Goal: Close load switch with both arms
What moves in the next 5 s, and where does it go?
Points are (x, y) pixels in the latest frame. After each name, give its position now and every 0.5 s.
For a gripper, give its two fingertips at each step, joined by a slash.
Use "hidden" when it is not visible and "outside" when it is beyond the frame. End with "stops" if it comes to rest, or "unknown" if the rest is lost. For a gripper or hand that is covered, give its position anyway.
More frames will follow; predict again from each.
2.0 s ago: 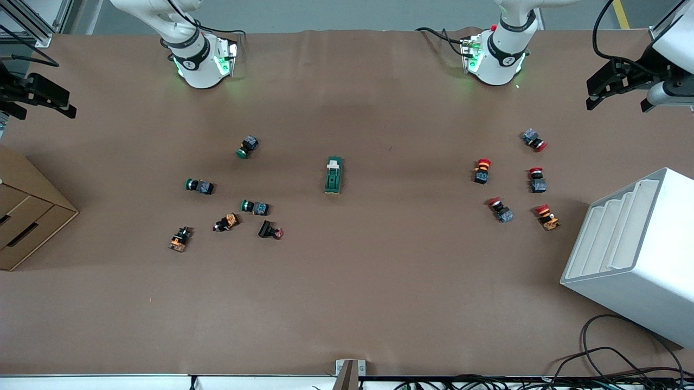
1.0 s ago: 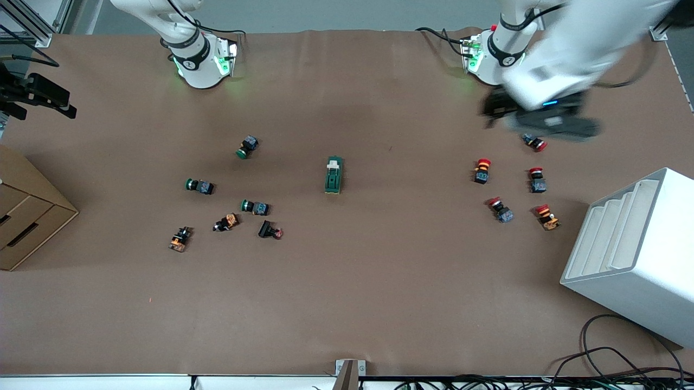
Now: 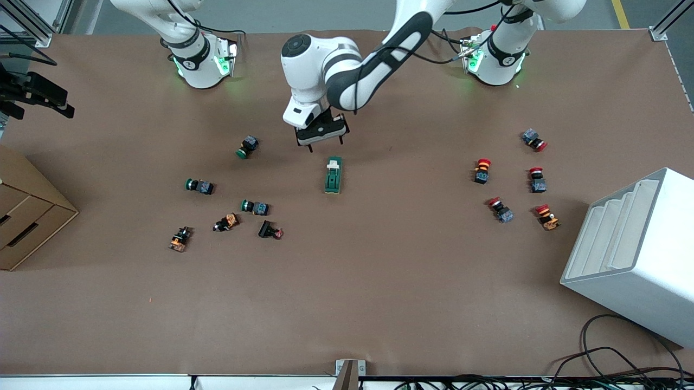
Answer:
robot's left gripper: (313, 150)/(341, 142) (317, 160)/(343, 155) (319, 160)/(345, 159) (323, 162)/(349, 162) (323, 156)/(349, 155) stops
robot's right gripper: (25, 115)/(72, 114) (23, 117)/(70, 116) (49, 161)/(90, 162) (85, 173)/(124, 175) (154, 177)/(189, 185) (225, 175)/(255, 187) (280, 174)/(306, 185) (309, 167)/(332, 176) (325, 165)/(346, 174) stops

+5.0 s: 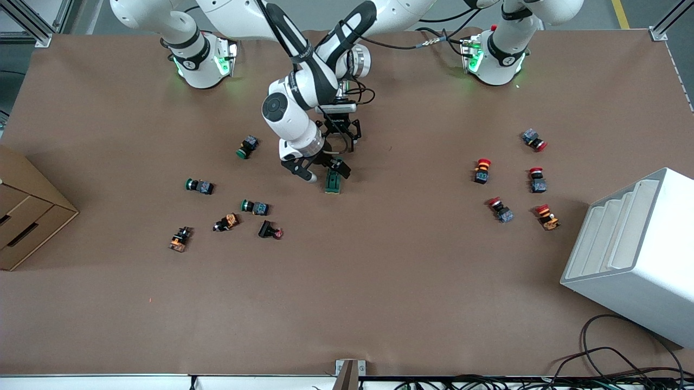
white lever of green load switch: hidden hidden hidden (331, 169) (330, 172) (330, 175) hidden hidden (332, 188) stops
robot's left gripper: (327, 153)/(352, 152) (327, 153)/(352, 152) (327, 153)/(352, 152) (326, 152)/(352, 151) (327, 152)/(353, 150) (326, 152)/(352, 151) (326, 152)/(352, 151) (326, 152)/(352, 151) (326, 152)/(352, 150) (326, 148)/(353, 145) (311, 145)/(339, 139)
robot's right gripper: (327, 165)/(347, 176) (327, 165)/(347, 176) (331, 164)/(351, 175) (331, 164)/(351, 176) (335, 172)/(354, 184) (335, 173)/(354, 185) (331, 181)/(350, 193) (333, 190)/(353, 203) (311, 200)/(333, 213) (227, 194)/(257, 199) (124, 175)/(161, 172)

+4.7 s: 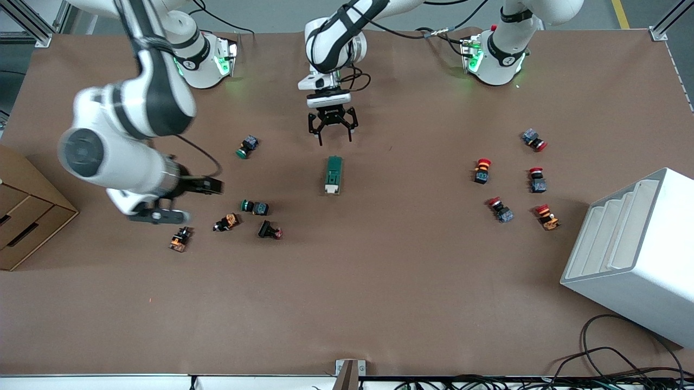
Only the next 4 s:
robot's left gripper: (323, 146)/(350, 142) (305, 151)/(334, 143) (312, 170)/(345, 159) (340, 196)/(374, 182) (455, 221)/(494, 205) (563, 191)/(612, 183) (618, 135)/(670, 132) (586, 103)/(637, 104) (589, 97)/(640, 99)
robot's right gripper: (183, 188)/(216, 189) (98, 168)/(138, 165) (63, 163)/(107, 160) (39, 161)/(83, 164) (38, 165)/(82, 167) (44, 159)/(87, 160) (48, 146)/(93, 145) (40, 127)/(85, 126) (43, 115)/(88, 114)

